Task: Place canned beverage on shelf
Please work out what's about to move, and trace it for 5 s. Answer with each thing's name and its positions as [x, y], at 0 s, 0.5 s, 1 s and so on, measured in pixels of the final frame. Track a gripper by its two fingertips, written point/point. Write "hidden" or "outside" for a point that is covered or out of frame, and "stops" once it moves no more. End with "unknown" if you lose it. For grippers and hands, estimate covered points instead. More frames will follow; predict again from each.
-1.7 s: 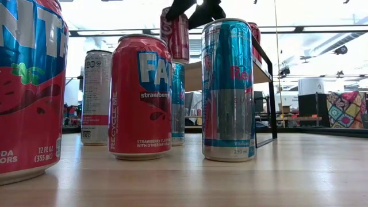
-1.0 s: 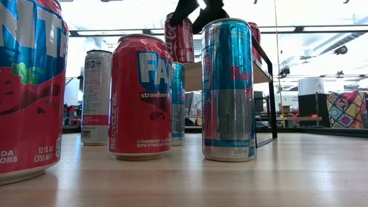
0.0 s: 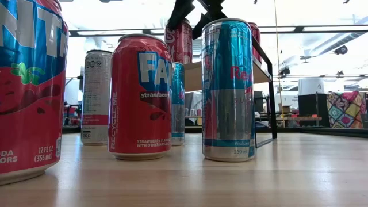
red Coca-Cola can: [179, 43] [179, 43] [179, 43] [179, 43] [179, 43] [181, 44] [188, 47] [191, 49] stops
robot's left gripper: outside outside outside [158, 9]/[158, 9] [170, 29]/[170, 29] [172, 39]/[172, 39] [181, 45]/[181, 45] [179, 50]/[179, 50] [180, 40]/[180, 40] [186, 52]/[186, 52] [186, 50]/[186, 50]
robot's right gripper: [170, 28]/[188, 39] [169, 20]/[186, 32] outside/[185, 7] outside outside outside outside outside outside outside outside

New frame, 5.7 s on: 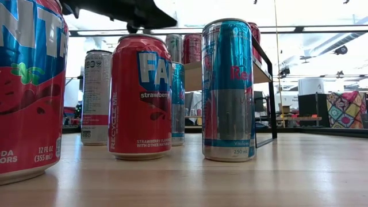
robot's left gripper: [176, 23]/[176, 23] [149, 11]/[149, 11] [143, 18]/[143, 18] [142, 27]/[142, 27] [142, 26]/[142, 26] [142, 26]/[142, 26] [155, 20]/[155, 20] [172, 30]/[172, 30] [182, 41]/[182, 41] stops
robot's right gripper: outside [192, 16]/[192, 16] [183, 26]/[183, 26] [186, 30]/[186, 30] [190, 33]/[190, 33] [190, 25]/[190, 25] [196, 31]/[196, 31] [196, 32]/[196, 32] [196, 33]/[196, 33] [191, 37]/[192, 37] [189, 37]/[189, 37]

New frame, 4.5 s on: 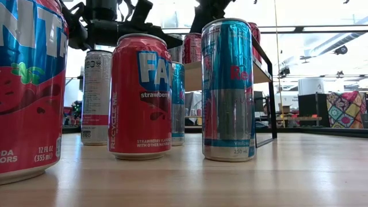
robot's left gripper: [182, 42]/[182, 42] [183, 42]/[183, 42] [180, 44]/[180, 44] [180, 45]/[180, 45] [180, 46]/[180, 46] [182, 45]/[182, 45] [180, 45]/[180, 45] [180, 45]/[180, 45] [183, 47]/[183, 47] [186, 48]/[186, 48] [186, 48]/[186, 48]
robot's right gripper: [191, 37]/[192, 37] [189, 37]/[189, 37] [195, 29]/[195, 29] [198, 30]/[198, 30] [196, 37]/[196, 37] [197, 37]/[197, 37] [204, 27]/[204, 27] [199, 33]/[199, 33] [199, 33]/[199, 33] [198, 37]/[198, 37] [198, 39]/[198, 39]

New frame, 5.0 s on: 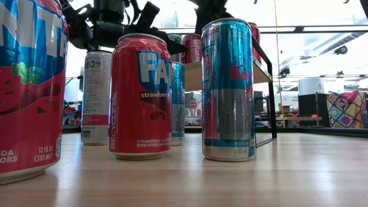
robot's left gripper: [186, 48]/[186, 48] [186, 48]/[186, 48] [176, 39]/[176, 39] [165, 31]/[165, 31] [175, 34]/[175, 34] [190, 47]/[190, 47] [190, 47]/[190, 47] [190, 48]/[190, 48] [189, 47]/[189, 47] [183, 45]/[183, 45] [165, 29]/[165, 29]
robot's right gripper: [198, 39]/[198, 39] [198, 39]/[198, 39] [195, 29]/[195, 29] [193, 29]/[193, 29] [196, 31]/[196, 31] [200, 35]/[200, 35] [200, 37]/[200, 37] [198, 39]/[199, 39] [198, 35]/[198, 35] [193, 26]/[193, 26] [185, 21]/[185, 21]

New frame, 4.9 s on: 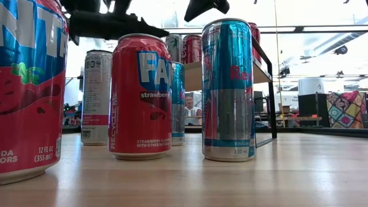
robot's left gripper: [169, 33]/[169, 33] [149, 21]/[149, 21] [134, 13]/[134, 13] [135, 13]/[135, 13] [137, 7]/[137, 7] [138, 4]/[138, 4] outside outside outside [113, 25]/[113, 25] [110, 39]/[107, 35]
robot's right gripper: [187, 21]/[187, 21] [185, 29]/[186, 29] [188, 35]/[188, 35] [187, 17]/[187, 17] outside outside [232, 0]/[232, 0] outside outside stops

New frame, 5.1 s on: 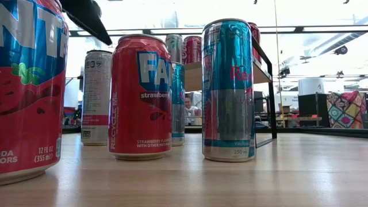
slim white can with pink stripe: [97, 98] [97, 98] [97, 98] [97, 98] [97, 91] [107, 39] [125, 0] [137, 0] [144, 0] [154, 0] hidden
robot's left gripper: [110, 43]/[106, 38] [111, 55]/[105, 52] [110, 70]/[103, 69] [113, 78]/[109, 79] [110, 73]/[105, 74] [114, 16]/[105, 7] outside outside outside outside outside

